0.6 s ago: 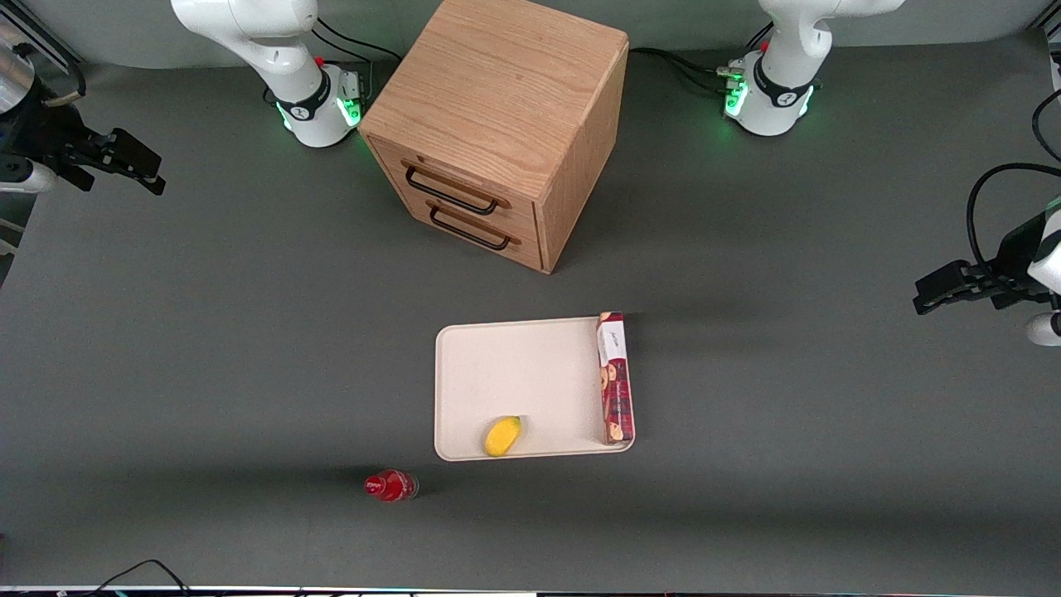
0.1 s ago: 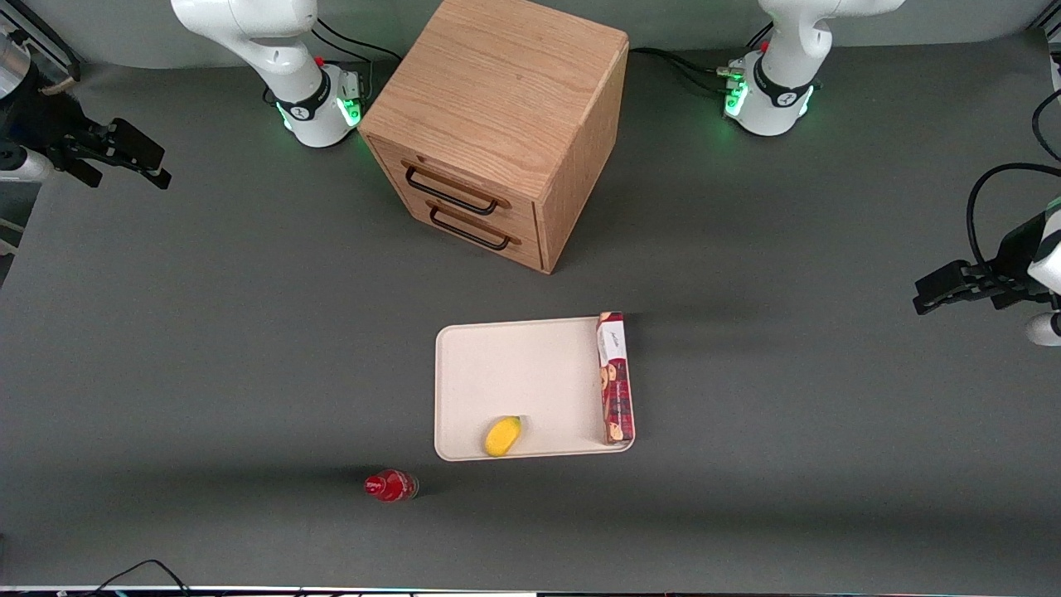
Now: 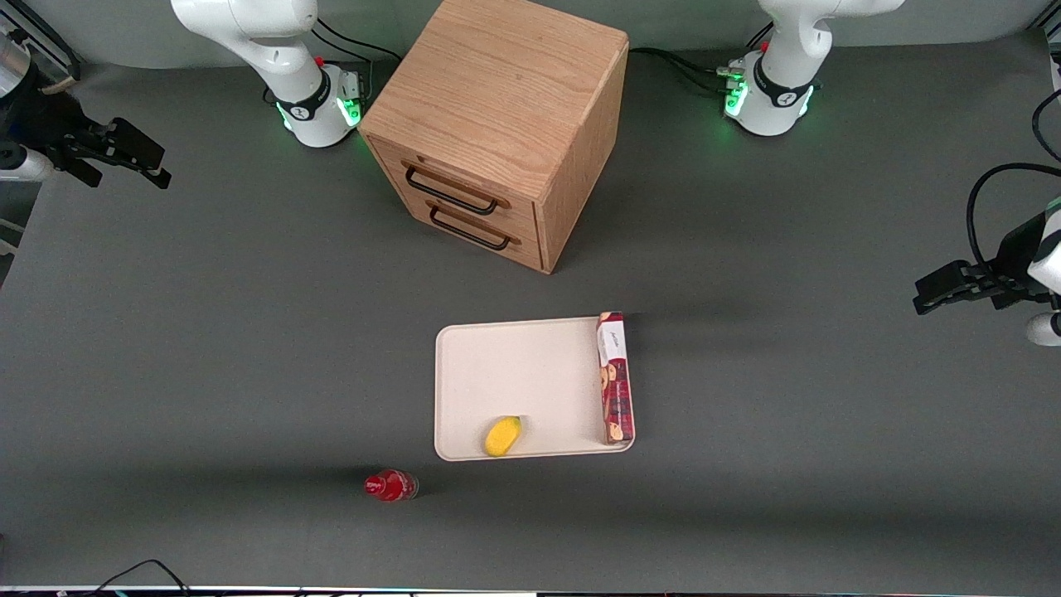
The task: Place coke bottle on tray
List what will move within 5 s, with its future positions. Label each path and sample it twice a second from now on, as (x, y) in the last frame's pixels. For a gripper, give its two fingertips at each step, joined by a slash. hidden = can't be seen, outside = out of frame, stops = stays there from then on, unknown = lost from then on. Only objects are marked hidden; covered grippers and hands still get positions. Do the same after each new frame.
red coke bottle: (391, 486) (391, 486) (391, 486) (391, 486) (391, 486) (391, 486) (393, 487) (381, 462) (350, 401) (405, 340) (458, 353)
gripper: (103, 183)/(166, 184) (140, 215)/(208, 209) (251, 374)/(311, 372) (326, 456)/(380, 460) (352, 471)/(404, 476) (354, 483)/(397, 486) (362, 488)/(390, 490) (372, 481)/(391, 482) (320, 399)/(343, 399) (367, 325)/(391, 325) (437, 350)/(456, 352)

